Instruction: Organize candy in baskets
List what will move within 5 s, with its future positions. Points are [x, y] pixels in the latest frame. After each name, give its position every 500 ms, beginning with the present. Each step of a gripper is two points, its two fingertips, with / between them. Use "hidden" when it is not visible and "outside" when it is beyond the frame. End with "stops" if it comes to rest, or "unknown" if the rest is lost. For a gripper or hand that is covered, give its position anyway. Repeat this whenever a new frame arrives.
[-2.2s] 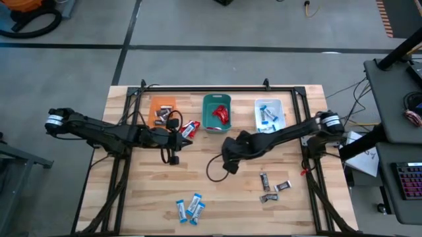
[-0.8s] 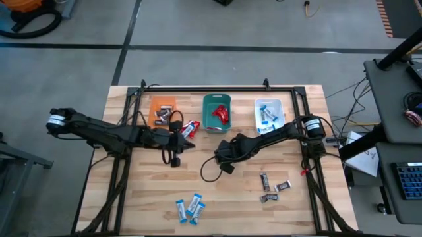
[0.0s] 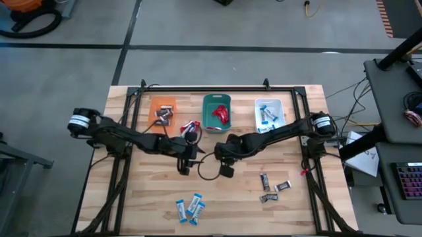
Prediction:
brown candy bar: hidden hidden [228, 155] [229, 155] [229, 154] [227, 154] [223, 154] [215, 155] [209, 156] [208, 155] hidden
robot's left gripper: [205, 154]/[204, 162] [205, 157]/[203, 164] [208, 155]/[207, 163] [211, 154]/[210, 161] [211, 154]/[210, 161] [211, 154]/[210, 161] [211, 154]/[210, 161] [210, 147]/[211, 155] [212, 153]/[211, 160] [211, 149]/[211, 150] [176, 117]/[176, 118]
robot's right gripper: [223, 159]/[223, 159] [227, 156]/[227, 156] [232, 155]/[232, 154] [233, 158]/[235, 151] [230, 158]/[232, 151] [230, 158]/[231, 155] [226, 157]/[227, 157] [219, 157]/[219, 156] [215, 158]/[215, 157] [215, 151]/[217, 146] [217, 145]/[220, 139]

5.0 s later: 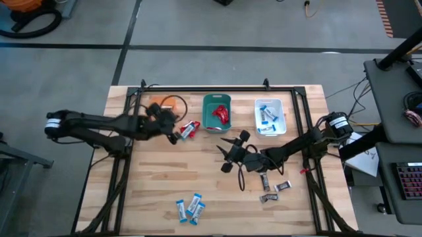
brown candy bar: [265, 182] [265, 182] [265, 182] [265, 182] [265, 182] [265, 182] [265, 182] [251, 180] [228, 178] [222, 177] [221, 178]
robot's left gripper: [176, 117]/[176, 118] [160, 111]/[161, 112] [162, 112]/[167, 116] [186, 141]/[186, 148] [186, 150]/[186, 157] [185, 147]/[186, 154] [188, 149]/[188, 157] [195, 159]/[194, 166] [204, 169]/[202, 176] [213, 166]/[211, 174] [219, 172]/[217, 179]
robot's right gripper: [217, 145]/[220, 139] [215, 146]/[219, 140] [217, 156]/[219, 150] [241, 171]/[245, 166] [262, 180]/[267, 174] [262, 182]/[269, 177] [262, 186]/[267, 182] [261, 183]/[262, 183] [228, 180]/[229, 180] [220, 178]/[220, 178] [219, 178]/[219, 178]

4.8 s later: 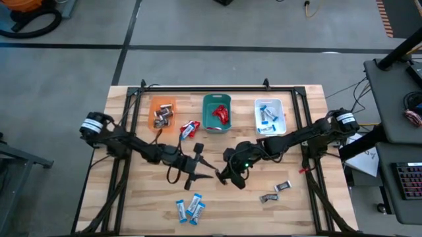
brown candy bar: [221, 177] [221, 178] [214, 171] [193, 152] [173, 132] [159, 121] [156, 121] hidden hidden hidden hidden
robot's left gripper: [216, 169]/[214, 177] [219, 176]/[219, 177] [212, 168]/[212, 168] [169, 127]/[169, 127] [153, 106]/[153, 106] [154, 105]/[155, 106] [167, 110]/[170, 113] [187, 128]/[189, 132] [187, 128]/[189, 135] [186, 130]/[188, 136] [187, 132]/[188, 133]
robot's right gripper: [220, 178]/[219, 178] [219, 179]/[219, 179] [219, 173]/[219, 169] [220, 168]/[220, 163] [218, 163]/[219, 158] stops

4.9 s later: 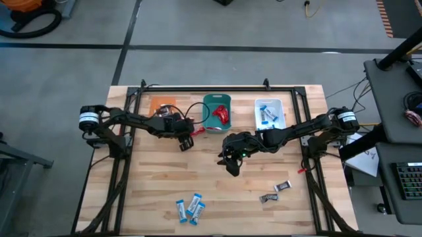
blue and white candy bar: hidden hidden [191, 132] [197, 142] [200, 145] hidden hidden [266, 117] [270, 118] hidden hidden
robot's left gripper: [187, 132]/[188, 134] [188, 130]/[188, 131] [194, 131]/[194, 131] [196, 143]/[196, 144] [207, 150]/[207, 151] [209, 150]/[209, 151] [206, 145]/[207, 150] [193, 146]/[194, 152] [193, 146]/[194, 152] [192, 142]/[194, 147] [193, 132]/[196, 139]
robot's right gripper: [218, 163]/[218, 157] [217, 163]/[218, 157] [208, 155]/[209, 148] [203, 148]/[204, 140] [203, 146]/[204, 138] [203, 146]/[204, 143] [203, 143]/[203, 143] [263, 100]/[264, 100] [263, 104]/[267, 102] [248, 111]/[252, 108] [247, 111]/[251, 108]

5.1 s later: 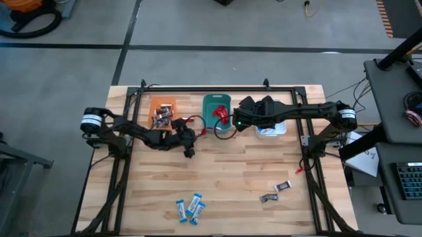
red candy bar: [197, 134] [198, 136] [197, 147] [200, 156] [203, 155] [207, 154] [212, 136] [217, 114] [218, 120] stops
robot's left gripper: [193, 131]/[196, 138] [193, 134]/[194, 137] [194, 148]/[194, 148] [198, 157]/[198, 158] [204, 158]/[204, 158] [207, 157]/[207, 158] [197, 140]/[198, 145] [188, 132]/[188, 136] [187, 120]/[188, 127] [189, 117]/[190, 125] [190, 116]/[191, 123]
robot's right gripper: [247, 111]/[251, 108] [246, 113]/[250, 110] [226, 140]/[228, 135] [207, 163]/[206, 156] [206, 159]/[206, 150] [206, 157]/[206, 155] [211, 124]/[211, 123] [217, 109]/[219, 107] [216, 112]/[221, 106] stops

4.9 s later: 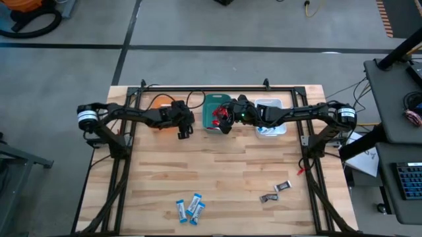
red candy bar: hidden hidden hidden [195, 119] [200, 125] [206, 131] [208, 134] [213, 126] [216, 121] [214, 122] [211, 124]
robot's left gripper: [189, 116]/[190, 123] [189, 118]/[190, 123] [191, 117]/[191, 117] [197, 117]/[197, 117] [195, 131]/[195, 131] [208, 132]/[208, 132] [209, 134]/[208, 136] [193, 126]/[194, 131] [181, 138]/[182, 143] [178, 161]/[179, 165] [171, 193]/[174, 195]
robot's right gripper: [218, 114]/[223, 107] [218, 115]/[223, 108] [217, 118]/[221, 111] [209, 132]/[212, 123] [205, 135]/[206, 126] [202, 138]/[204, 129] [203, 136]/[203, 135] [210, 122]/[211, 121] [216, 117]/[217, 116] [215, 119]/[219, 114] [213, 124]/[216, 117]

